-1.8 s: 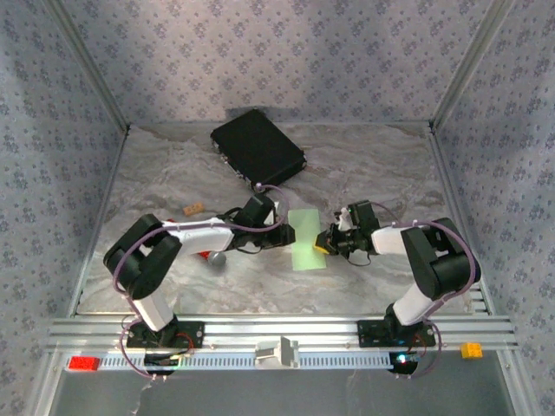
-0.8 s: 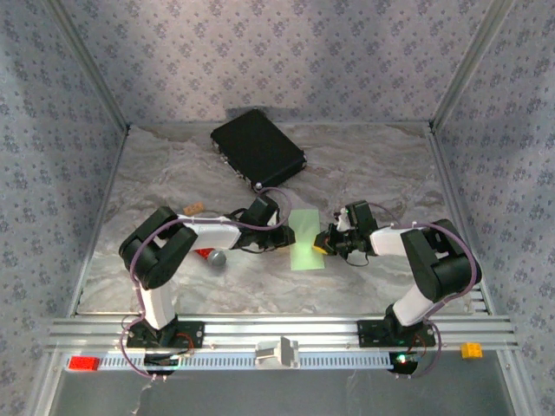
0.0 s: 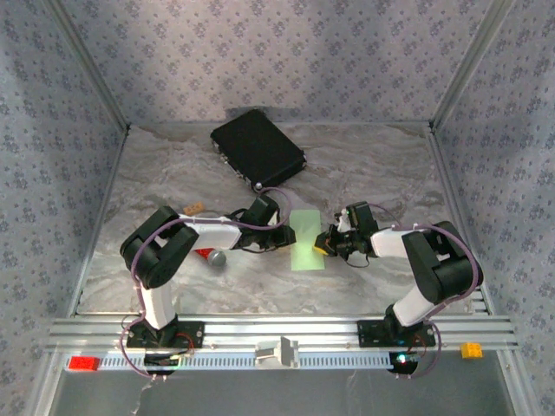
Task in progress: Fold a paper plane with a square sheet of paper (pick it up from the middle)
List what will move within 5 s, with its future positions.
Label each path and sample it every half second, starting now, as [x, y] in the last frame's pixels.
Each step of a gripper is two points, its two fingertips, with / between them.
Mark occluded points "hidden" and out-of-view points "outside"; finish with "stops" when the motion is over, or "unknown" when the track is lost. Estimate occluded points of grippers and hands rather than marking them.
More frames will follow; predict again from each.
robot's right gripper: [314, 246]/[314, 246] [314, 247]/[314, 247] [314, 246]/[314, 247] [314, 246]/[314, 246] [314, 245]/[315, 246] [313, 238]/[320, 243] [292, 253]/[306, 245] [280, 275]/[291, 256] [291, 269]/[297, 259] [293, 264]/[296, 260] [295, 261]/[295, 260]

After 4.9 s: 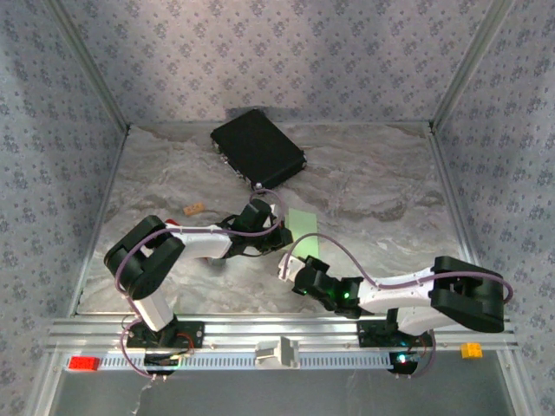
light green paper sheet: [302, 240] [301, 238] [296, 243] [293, 246] stops
robot's left gripper: [293, 241]/[293, 241] [272, 233]/[285, 228] [264, 232]/[274, 229] [287, 226]/[291, 225] [290, 236]/[293, 236] stops

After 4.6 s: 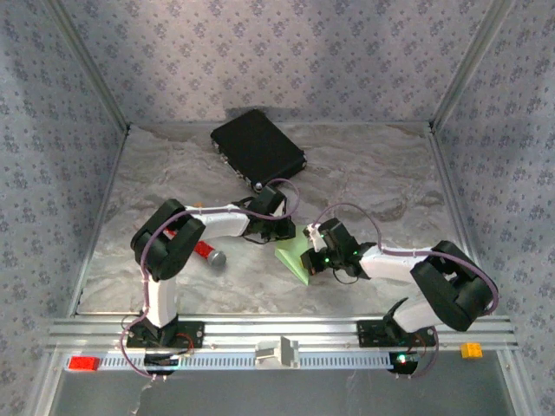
robot's left gripper: [290, 236]/[293, 235] [290, 235]/[295, 234] [285, 222]/[290, 221] [280, 240]/[282, 239] [293, 248]/[294, 248] [290, 253]/[291, 253] stops
robot's right gripper: [302, 259]/[303, 259] [302, 259]/[302, 259] [301, 255]/[301, 255] [300, 254]/[300, 254] [300, 254]/[300, 254] [300, 254]/[300, 254] [300, 254]/[300, 253] [300, 254]/[300, 254] [300, 254]/[300, 253] [300, 244]/[303, 244] [289, 266]/[289, 266]

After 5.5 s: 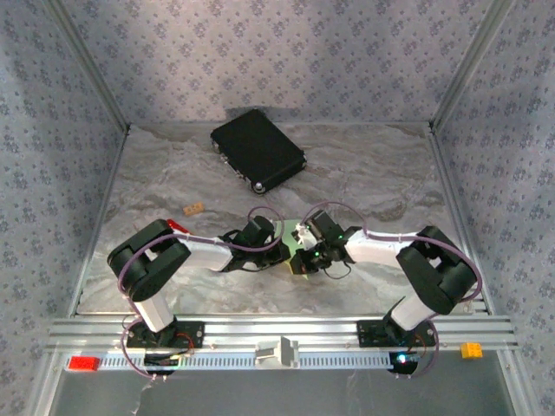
robot's left gripper: [288, 256]/[289, 256] [288, 256]/[289, 256] [288, 256]/[289, 256] [289, 256]/[290, 256] [289, 256]/[290, 256] [289, 256]/[290, 256] [289, 255]/[291, 254] [293, 248]/[295, 247] [291, 251]/[292, 250] [279, 242]/[280, 241] [273, 236]/[275, 236]
robot's right gripper: [292, 270]/[292, 270] [295, 273]/[295, 273] [294, 272]/[295, 272] [300, 273]/[301, 273] [308, 276]/[309, 276] [297, 262]/[298, 262] [299, 267]/[299, 267] [297, 265]/[297, 265] [297, 264]/[297, 264] stops

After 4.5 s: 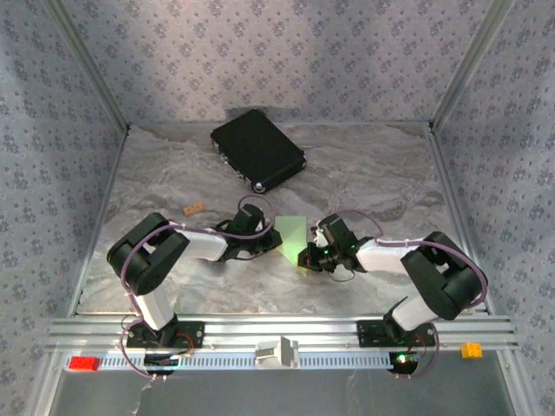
robot's left gripper: [279, 242]/[280, 241] [273, 236]/[275, 235] [291, 247]/[291, 247] [290, 246]/[290, 246] [291, 246]/[291, 246] [292, 246]/[292, 246] [292, 246]/[292, 246] [289, 242]/[291, 242] [301, 255]/[301, 255] [290, 248]/[290, 248] [278, 242]/[279, 241]
robot's right gripper: [299, 263]/[299, 264] [301, 263]/[301, 263] [302, 263]/[302, 263] [291, 257]/[292, 257] [296, 261]/[296, 261] [311, 275]/[312, 275] [304, 261]/[305, 262] stops

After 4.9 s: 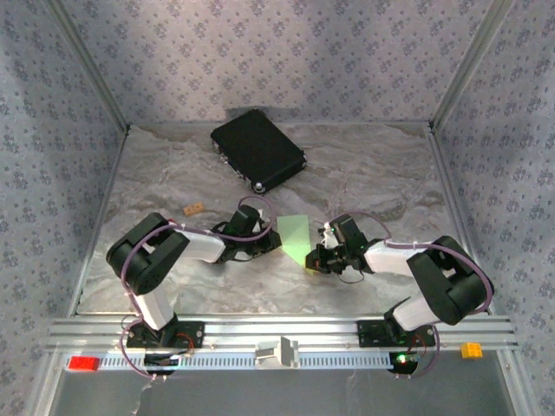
robot's left gripper: [280, 243]/[281, 242] [277, 238]/[280, 237] [275, 240]/[280, 238] [274, 240]/[282, 236] [279, 232]/[291, 226] [289, 227]/[289, 227] [284, 229]/[285, 228] [288, 227]/[290, 225] stops
robot's right gripper: [305, 266]/[306, 266] [314, 245]/[321, 248] [308, 243]/[314, 245] [310, 243]/[311, 243] [313, 240]/[314, 241] [313, 239]/[317, 241] [303, 255]/[315, 247] [299, 259]/[310, 248] [302, 256]/[308, 251] stops

